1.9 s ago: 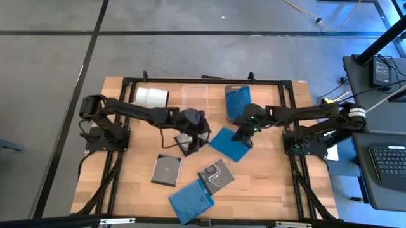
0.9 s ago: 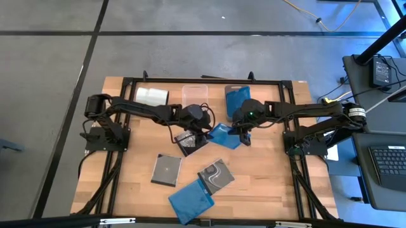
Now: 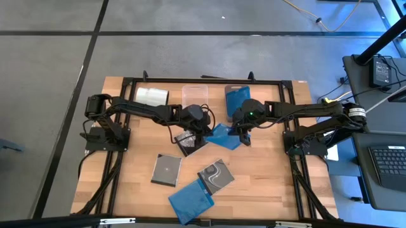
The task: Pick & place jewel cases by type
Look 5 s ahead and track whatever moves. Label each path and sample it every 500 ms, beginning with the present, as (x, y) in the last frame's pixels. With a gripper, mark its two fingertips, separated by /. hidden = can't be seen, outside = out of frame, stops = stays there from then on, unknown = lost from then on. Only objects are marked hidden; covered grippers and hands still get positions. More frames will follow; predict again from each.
blue translucent disc case: (225, 136) (226, 135) (226, 128) (226, 120) (226, 113) (226, 114) (226, 115) (226, 114) (225, 112) (227, 94) (245, 88)
robot's left gripper: (213, 133)/(213, 134) (212, 132)/(212, 133) (212, 112)/(212, 113) (211, 111)/(211, 112) (212, 115)/(212, 116) (212, 116)/(212, 117) (212, 117)/(212, 118) (212, 117)/(212, 119) (212, 117)/(212, 123) (203, 123)/(202, 129) (201, 126)/(201, 132)
robot's right gripper: (228, 135)/(228, 132) (240, 117)/(241, 110) (251, 119)/(253, 112) (249, 117)/(250, 109) (243, 123)/(242, 115) (234, 123)/(233, 114) (230, 124)/(229, 116) (230, 121)/(230, 118) (229, 119)/(229, 117) (232, 104)/(233, 102) (257, 94)/(258, 93)

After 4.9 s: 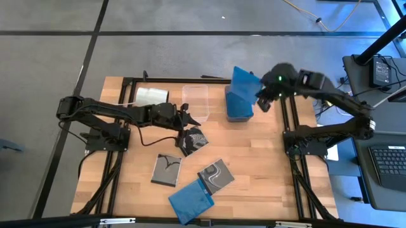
blue translucent disc case: (246, 85) (242, 99) stops
robot's left gripper: (201, 126)/(200, 132) (201, 127)/(201, 133) (201, 127)/(201, 133) (201, 127)/(200, 133) (201, 128)/(200, 134) (201, 128)/(200, 134) (198, 135)/(198, 140) (198, 136)/(198, 144) (192, 134)/(193, 142) (177, 133)/(178, 141) (173, 136)/(174, 144)
robot's right gripper: (256, 96)/(257, 94) (252, 104)/(253, 103) (251, 104)/(252, 104) (253, 103)/(256, 101) (246, 86)/(250, 82) (225, 115)/(225, 109) (216, 133)/(216, 126) (207, 142)/(207, 135) (207, 144)/(207, 138) stops

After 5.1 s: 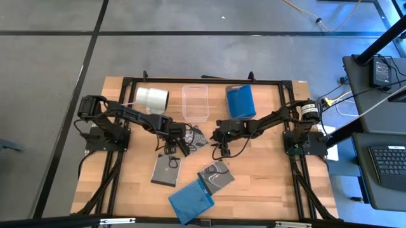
black CD jewel case: (192, 141) (193, 141) (195, 141) (197, 140) (198, 140) stops
robot's left gripper: (173, 137)/(173, 144) (180, 137)/(180, 144) (182, 137)/(182, 145) (183, 137)/(183, 145) (184, 136)/(184, 144) (188, 134)/(188, 142) (191, 132)/(191, 140) (195, 129)/(195, 138) (195, 133)/(194, 140) (195, 136)/(194, 139) (194, 139)/(194, 140)
robot's right gripper: (211, 147)/(210, 140) (211, 147)/(210, 141) (211, 146)/(211, 140) (212, 146)/(211, 140) (212, 146)/(211, 140) (212, 146)/(211, 140) (212, 146)/(211, 140) (212, 146)/(211, 140) (212, 146)/(211, 140) (212, 146)/(211, 140) (219, 146)/(218, 140)

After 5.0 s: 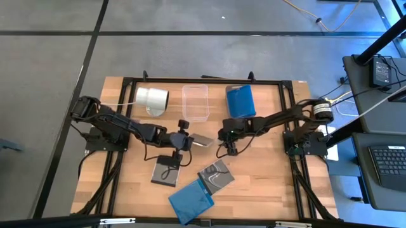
black CD jewel case: (200, 140) (202, 133) (196, 116) (191, 100) (190, 97) (192, 100) (193, 103) (194, 104) stops
robot's left gripper: (194, 139)/(194, 140) (196, 138)/(196, 138) (191, 119)/(191, 119) (185, 100)/(185, 100) (185, 98)/(185, 98) (189, 103)/(189, 104) (190, 105)/(190, 105) (191, 106)/(191, 107) (193, 106)/(190, 109) (194, 103)/(191, 107) (192, 101)/(190, 106)

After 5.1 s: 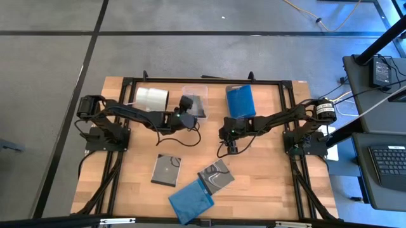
black CD jewel case: (166, 170) (166, 170) (166, 170) (166, 170) (166, 170) (167, 170) (168, 169) (169, 168) (170, 167) (172, 166) (174, 164)
robot's left gripper: (191, 99)/(189, 104) (189, 102)/(191, 109) (186, 132)/(188, 140) (170, 168)/(171, 175) (151, 181)/(154, 187) (150, 178)/(152, 184) (152, 173)/(154, 180) (153, 172)/(157, 177) (155, 171)/(158, 177) (157, 169)/(160, 175) (160, 166)/(163, 172)
robot's right gripper: (219, 143)/(219, 137) (220, 143)/(219, 137) (218, 142)/(217, 136) (216, 142)/(216, 136) (216, 142)/(216, 135) (214, 141)/(213, 135) (207, 151)/(205, 144) (197, 156)/(195, 150) (189, 160)/(186, 154) (187, 160)/(184, 154) (192, 164)/(189, 158)

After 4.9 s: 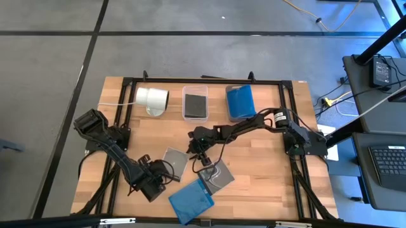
black CD jewel case: (174, 165) (175, 163) (176, 163) (176, 163) (176, 163) (177, 164) (178, 165) (178, 165) (179, 166) (182, 164) (184, 162)
robot's left gripper: (159, 167)/(163, 172) (162, 166)/(164, 172) (163, 166)/(166, 172) (162, 167)/(165, 173) (162, 167)/(164, 174) (163, 167)/(166, 174) (165, 170)/(167, 176) (167, 170)/(169, 175) (170, 171)/(172, 177) (176, 168)/(177, 174) (181, 164)/(182, 171)

